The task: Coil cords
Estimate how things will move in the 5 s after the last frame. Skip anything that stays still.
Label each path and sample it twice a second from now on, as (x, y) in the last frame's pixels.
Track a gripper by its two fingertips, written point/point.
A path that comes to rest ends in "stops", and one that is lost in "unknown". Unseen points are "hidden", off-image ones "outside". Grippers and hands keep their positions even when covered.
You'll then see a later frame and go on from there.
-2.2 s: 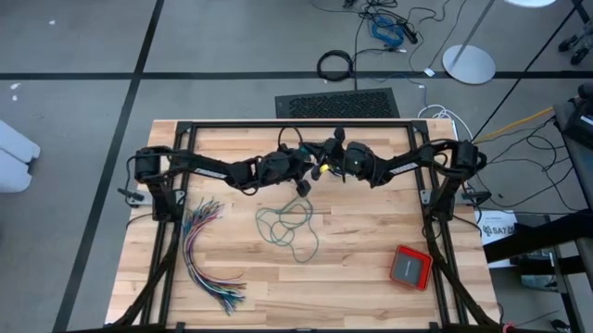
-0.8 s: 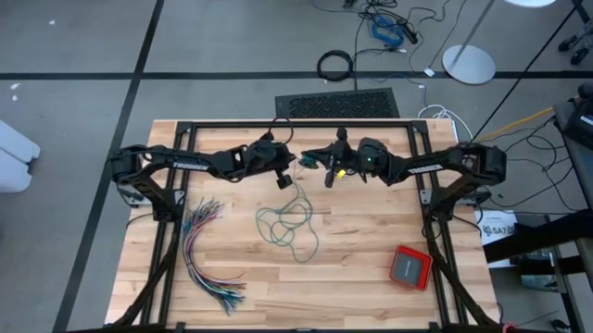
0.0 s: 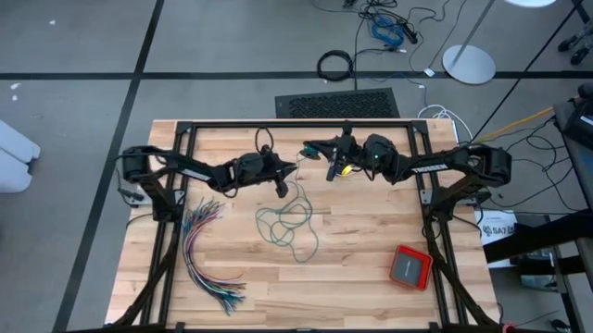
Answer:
robot's left gripper: (295, 164)/(297, 167) (299, 172)/(301, 175) (297, 173)/(298, 176) (304, 167)/(304, 167) (320, 172)/(320, 172) (322, 177)/(322, 177) (314, 171)/(314, 171) (302, 167)/(302, 167) (293, 158)/(293, 158) (299, 155)/(299, 155) (298, 157)/(299, 161)
robot's right gripper: (311, 142)/(311, 142) (311, 141)/(311, 141) (311, 142)/(311, 142) (312, 141)/(312, 141) (312, 139)/(312, 139) (309, 144)/(309, 144) (308, 147)/(308, 147) (307, 152)/(307, 152) (306, 155)/(306, 155) (309, 152)/(309, 152) (314, 142)/(314, 142)

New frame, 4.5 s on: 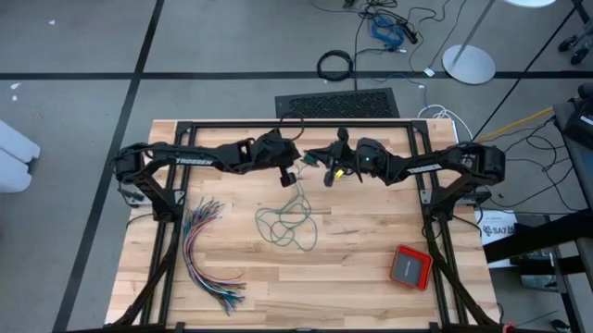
dark cord spool: (310, 160) (313, 152) (314, 149) (315, 149) (315, 148) (313, 148) (313, 154) (315, 159) (314, 167) (313, 165) (318, 156)
robot's left gripper: (299, 155)/(299, 155) (298, 157)/(299, 161) (296, 160)/(298, 164) (296, 170)/(299, 174) (300, 164)/(300, 164) (320, 170)/(320, 171) (323, 172)/(323, 172) (314, 162)/(314, 162) (301, 155)/(301, 155) (300, 158)/(301, 159) (300, 146)/(301, 150)
robot's right gripper: (309, 152)/(309, 152) (314, 142)/(314, 142) (316, 139)/(316, 139) (316, 139)/(316, 139) (316, 138)/(316, 138) (315, 137)/(315, 137) (313, 145)/(313, 145) (316, 149)/(316, 149) (312, 157)/(312, 157) (312, 157)/(312, 157) (317, 148)/(317, 148)

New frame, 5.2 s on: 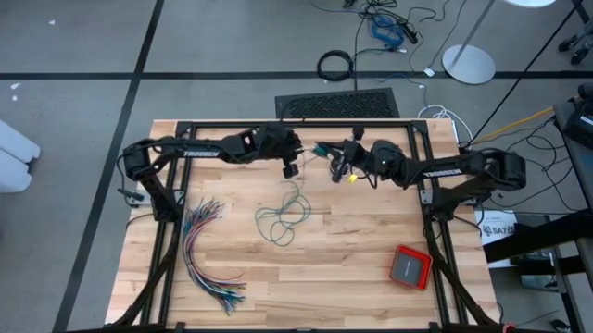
robot's left gripper: (302, 147)/(303, 151) (300, 152)/(302, 156) (304, 165)/(306, 169) (306, 164)/(309, 170) (308, 167)/(310, 173) (313, 166)/(316, 171) (312, 164)/(314, 170) (313, 162)/(313, 162) (328, 167)/(328, 167) (334, 169)/(334, 169) (330, 171)/(330, 171)
robot's right gripper: (320, 144)/(320, 144) (326, 136)/(326, 136) (327, 133)/(327, 133) (326, 134)/(326, 134) (326, 134)/(326, 134) (326, 134)/(326, 134) (326, 135)/(326, 135) (326, 135)/(326, 135) (319, 138)/(319, 138) stops

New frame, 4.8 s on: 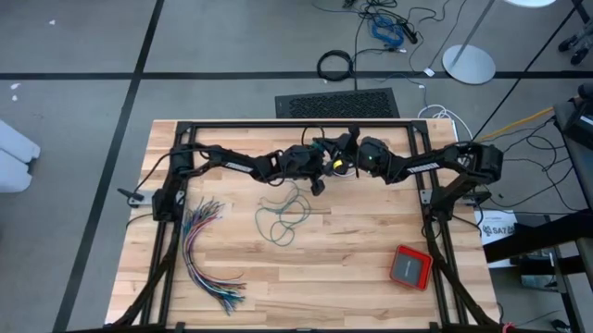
robot's left gripper: (331, 170)/(331, 170) (330, 170)/(330, 170) (325, 158)/(325, 158) (321, 153)/(321, 153) (317, 153)/(317, 153) (303, 144)/(303, 144) (303, 141)/(304, 143) (299, 136)/(301, 143) (295, 139)/(297, 145) (287, 146)/(290, 152) (284, 146)/(287, 151)

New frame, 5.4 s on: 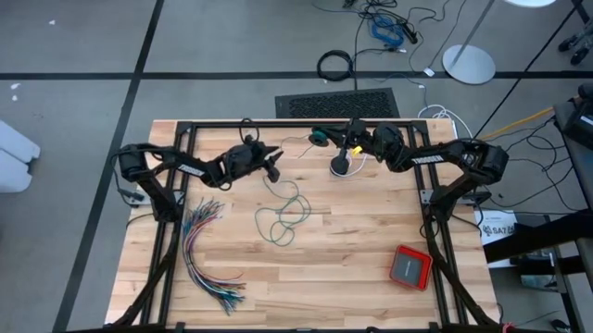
robot's left gripper: (280, 148)/(284, 153) (285, 148)/(285, 148) (305, 152)/(305, 152) (323, 153)/(323, 153) (330, 161)/(330, 161) (325, 168)/(325, 168) (319, 164)/(319, 164) (308, 167)/(308, 167) (303, 161)/(303, 161) (296, 162)/(296, 162) (303, 163)/(303, 164)

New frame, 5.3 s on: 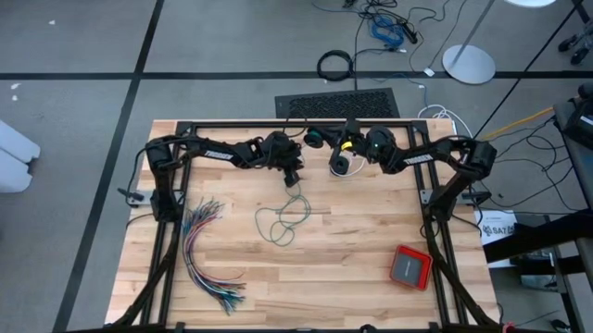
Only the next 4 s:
robot's left gripper: (301, 163)/(303, 167) (296, 157)/(298, 162) (304, 146)/(306, 151) (310, 150)/(312, 155) (307, 151)/(310, 155) (308, 151)/(309, 153) (307, 147)/(309, 150) (311, 148)/(312, 150) (315, 146)/(315, 146)

